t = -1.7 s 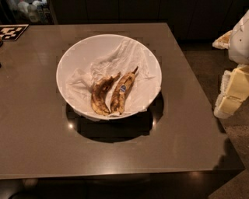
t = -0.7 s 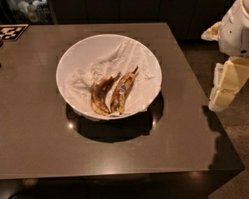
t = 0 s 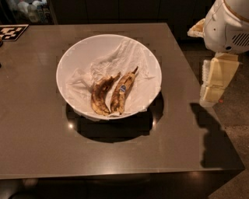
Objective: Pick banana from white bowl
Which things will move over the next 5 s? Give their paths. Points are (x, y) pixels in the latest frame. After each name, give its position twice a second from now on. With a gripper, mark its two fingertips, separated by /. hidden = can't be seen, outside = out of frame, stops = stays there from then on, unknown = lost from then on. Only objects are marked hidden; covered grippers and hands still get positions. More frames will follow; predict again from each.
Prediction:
robot gripper: (189, 34)/(205, 105) (170, 27)/(193, 98) (148, 19)/(178, 90) (145, 20)/(176, 90) (134, 18)/(166, 84) (123, 18)/(157, 79) (120, 35)/(151, 86) (117, 51)/(142, 89) (113, 55)/(134, 84) (111, 60)/(130, 88) (110, 65)/(127, 90)

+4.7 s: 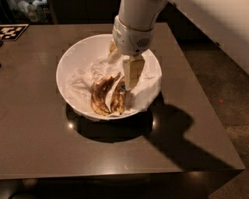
robot gripper: (110, 61)/(128, 89) (111, 66)/(127, 90) (111, 71)/(125, 92) (112, 75)/(124, 92) (112, 77)/(123, 92) (112, 78)/(122, 91) (112, 80)/(122, 92) (109, 72)/(121, 86) (108, 70)/(121, 84) (108, 72)/(122, 88) (108, 78)/(122, 92)

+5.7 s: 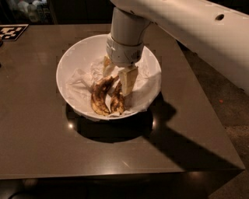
robot gripper: (105, 75)/(125, 95) (98, 65)/(136, 98) (95, 63)/(139, 99) (94, 63)/(141, 96) (96, 68)/(139, 95) (100, 73)/(134, 95) (103, 78)/(132, 95) (107, 82)/(130, 96) (111, 86)/(131, 97) (113, 91)/(129, 99) (114, 91)/(127, 98)

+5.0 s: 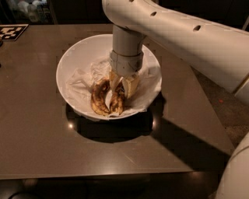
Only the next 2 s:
overripe banana with blue sticker: (121, 92) (124, 93) (126, 93) (127, 87) (128, 80)
robot gripper: (114, 91)/(127, 98) (118, 88)/(131, 97) (122, 86)/(135, 97) (124, 79)/(136, 91) (125, 72)/(137, 86)

